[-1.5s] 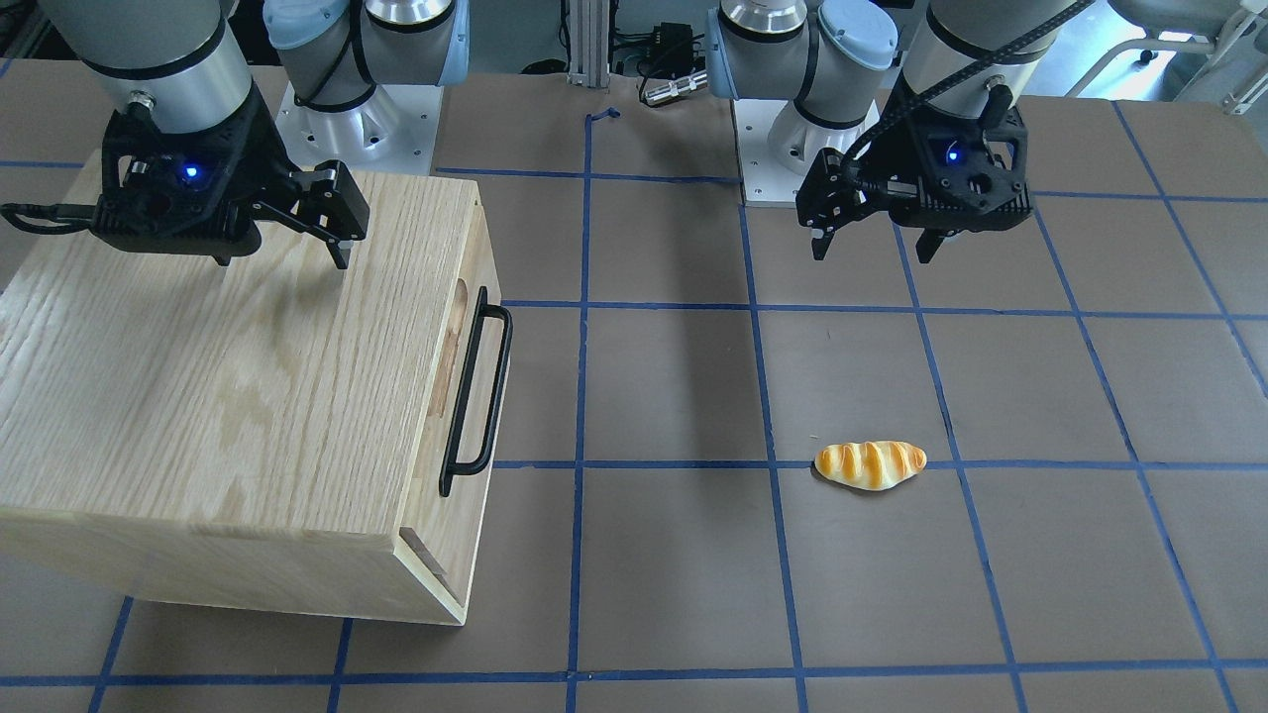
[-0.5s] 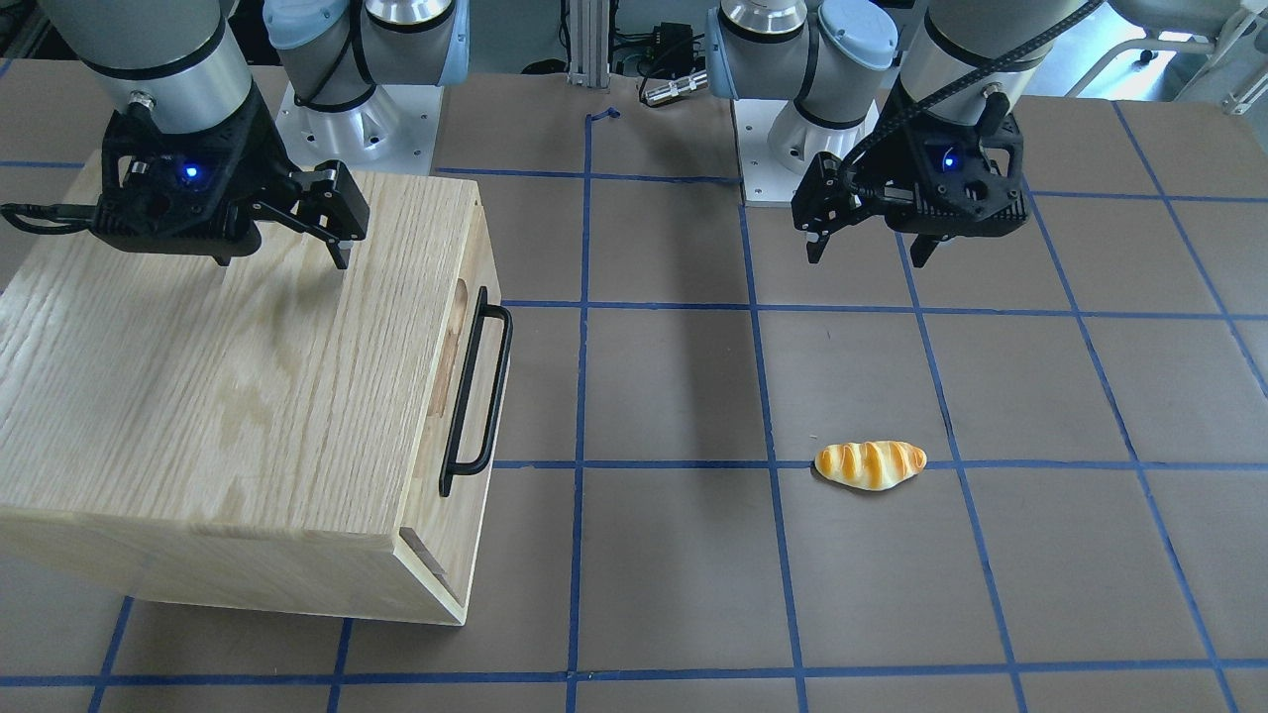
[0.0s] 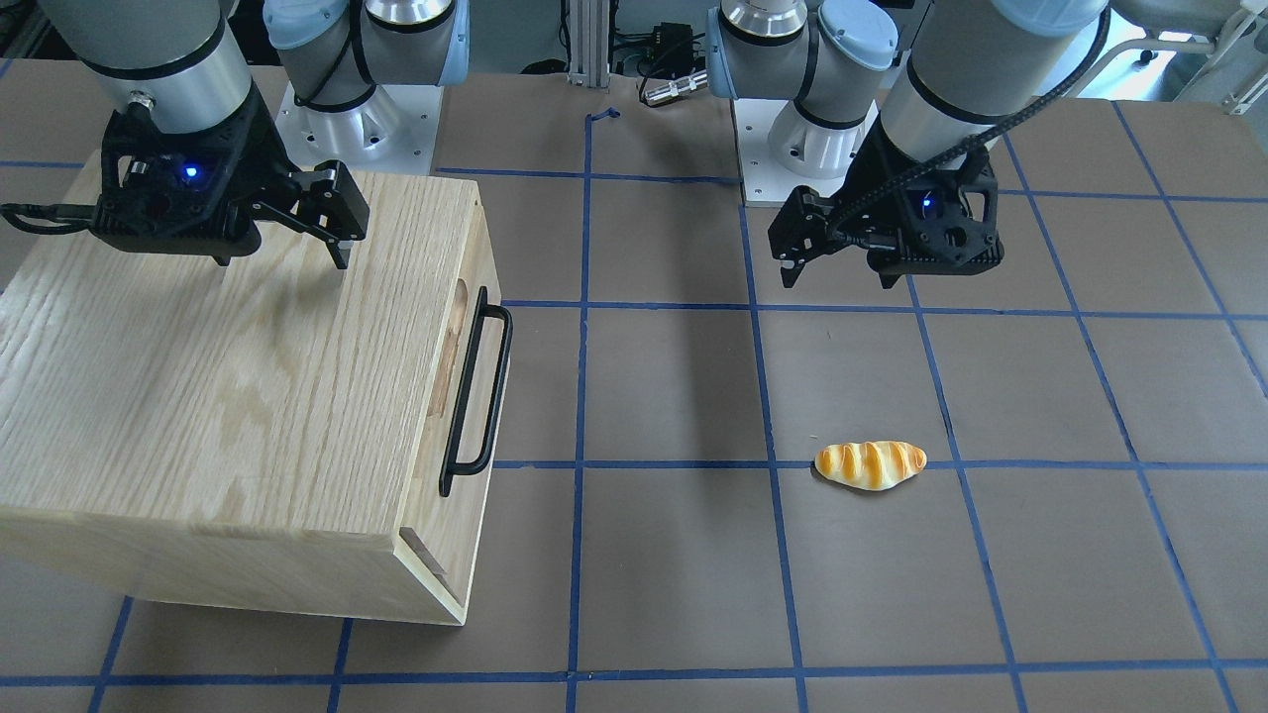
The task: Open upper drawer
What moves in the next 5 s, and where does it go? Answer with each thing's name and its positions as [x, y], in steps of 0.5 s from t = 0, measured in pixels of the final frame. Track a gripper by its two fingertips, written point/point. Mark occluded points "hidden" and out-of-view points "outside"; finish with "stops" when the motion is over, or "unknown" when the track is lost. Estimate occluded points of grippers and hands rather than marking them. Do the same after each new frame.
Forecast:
wooden upper drawer with black handle: [345, 388] [345, 388] [345, 388] [345, 388] [345, 388] [345, 388] [347, 388] [357, 389] [366, 390] [382, 392] [406, 395]
robot's left gripper: [878, 281]/[789, 280] [780, 324]/[698, 327] [621, 361]/[539, 361] [558, 370]/[474, 367] [555, 379]/[472, 373] [559, 385]/[476, 378] [562, 389]/[479, 381] [568, 395]/[486, 387] [592, 404]/[509, 395] [609, 399]/[526, 386] [632, 402]/[550, 389]

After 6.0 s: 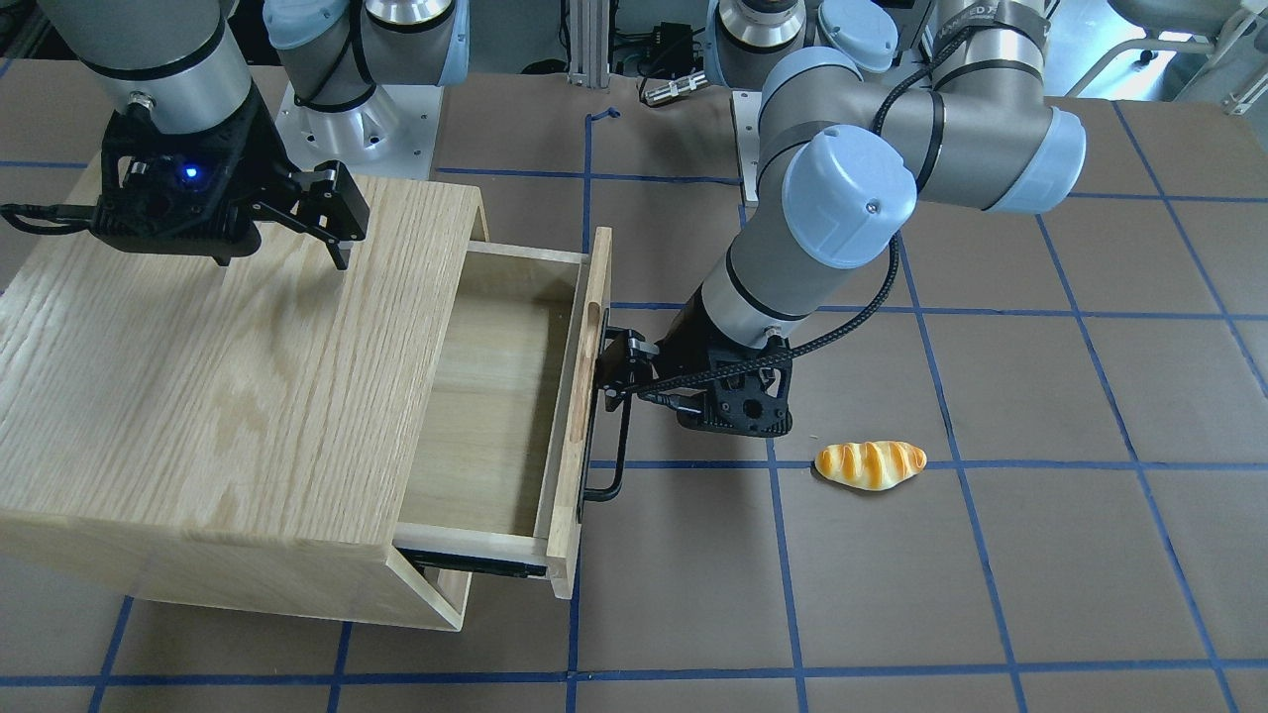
wooden upper drawer with black handle: [472, 404] [494, 408] [517, 411] [524, 412] [528, 412] [532, 412] [535, 409] [537, 406] [533, 407] stops
robot's left gripper: [693, 414]/[612, 405] [723, 417]/[643, 409] [738, 420]/[659, 414] [749, 423]/[671, 417] [756, 425]/[678, 419] [751, 417]/[672, 411] [754, 413]/[677, 407] [752, 404]/[675, 399] [741, 395]/[664, 388] [745, 379]/[668, 370] [830, 340]/[750, 327]

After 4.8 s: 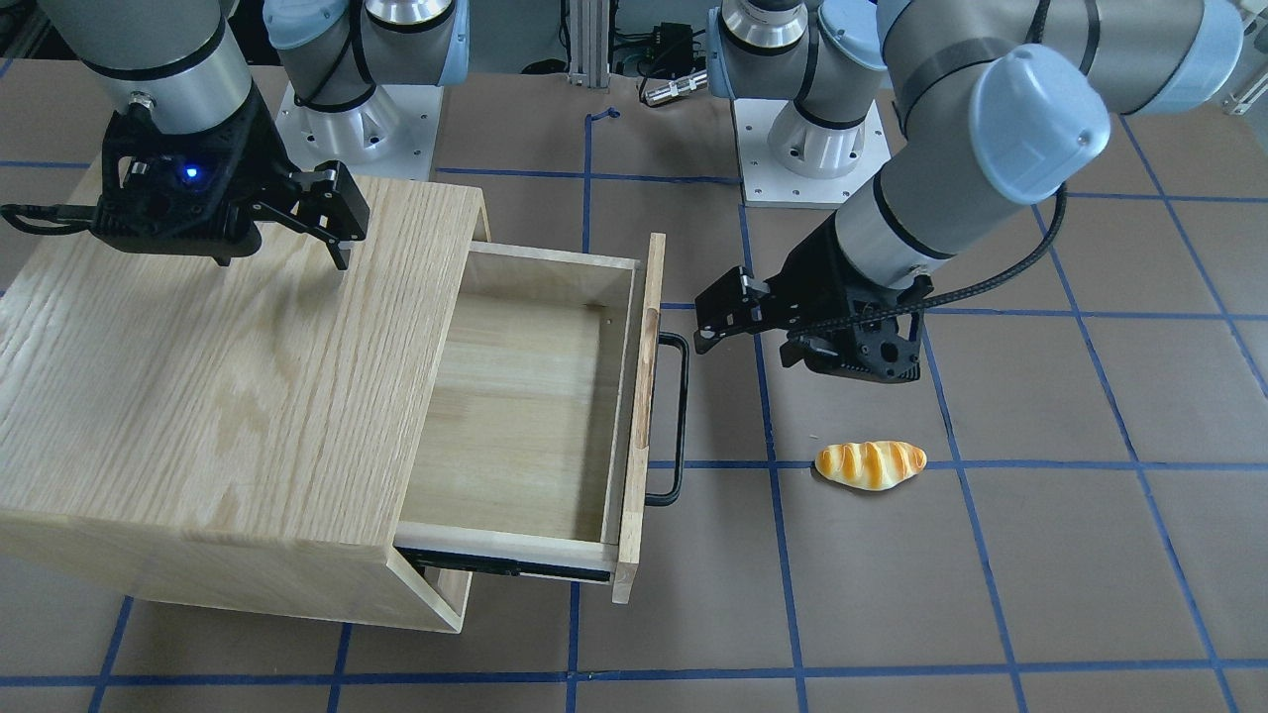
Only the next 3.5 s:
robot's left gripper: [779, 358]/[701, 347] [900, 310]/[813, 300] [965, 240]/[868, 237] [969, 235]/[870, 231] [970, 233]/[871, 230] [964, 236]/[867, 235] [938, 238]/[843, 243] [931, 235]/[836, 240]

